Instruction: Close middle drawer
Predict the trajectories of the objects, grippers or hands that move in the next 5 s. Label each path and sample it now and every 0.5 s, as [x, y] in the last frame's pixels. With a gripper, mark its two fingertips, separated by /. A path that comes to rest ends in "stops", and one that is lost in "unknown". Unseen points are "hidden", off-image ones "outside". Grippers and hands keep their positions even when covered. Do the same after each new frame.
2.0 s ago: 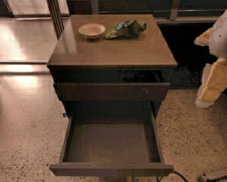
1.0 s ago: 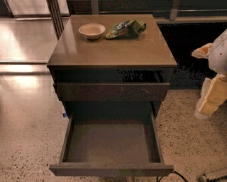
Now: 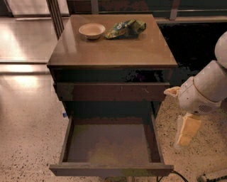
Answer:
robot gripper: [164, 92]/[178, 148] [162, 95]/[176, 149] [155, 103]/[169, 154] [149, 114]/[160, 163] [145, 124]/[157, 172] [142, 127]/[154, 174] [137, 130]/[148, 175] [136, 137]/[143, 173] [136, 143]/[140, 166] [136, 148]/[138, 159] [134, 157]/[135, 163]

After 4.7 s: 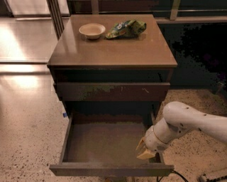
dark grey drawer: [111, 146] [111, 146] [111, 146] [111, 146] [111, 146] [111, 146] [111, 145] [111, 143] [111, 141] [111, 139] [111, 137]
robot gripper: [136, 150]/[137, 157] [133, 161]/[135, 166] [133, 168]/[135, 172] [133, 175]/[135, 179] [129, 181]/[131, 181] [126, 181]/[128, 181] [124, 181]/[126, 181] [124, 178]/[125, 181] [124, 174]/[125, 177] [125, 169]/[126, 173] [126, 165]/[127, 169]

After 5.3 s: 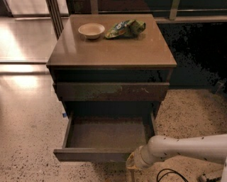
dark grey drawer: [111, 135] [112, 130] [112, 130] [112, 129] [112, 125] [112, 125] [112, 124] [112, 122] [112, 121] stops
robot gripper: [126, 164]/[128, 168] [125, 159]/[127, 162] [124, 157]/[125, 160] [124, 152]/[125, 155] [125, 145]/[126, 149] [124, 144]/[125, 147] [123, 140]/[123, 144] [123, 139]/[124, 143] [124, 136]/[124, 140] [123, 136]/[124, 139] [123, 134]/[124, 137]

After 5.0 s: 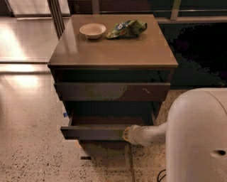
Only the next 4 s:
dark grey drawer: [112, 119] [112, 116] [112, 116] [112, 115] [111, 114] [112, 112] [112, 111] [112, 109] [112, 107]
robot gripper: [123, 134]/[124, 137] [124, 130]/[124, 133] [123, 129]/[124, 132] [123, 128]/[123, 132] [121, 127]/[122, 131] [120, 124]/[121, 127] [120, 122]/[121, 125] [121, 120]/[122, 123] [121, 118]/[122, 121]

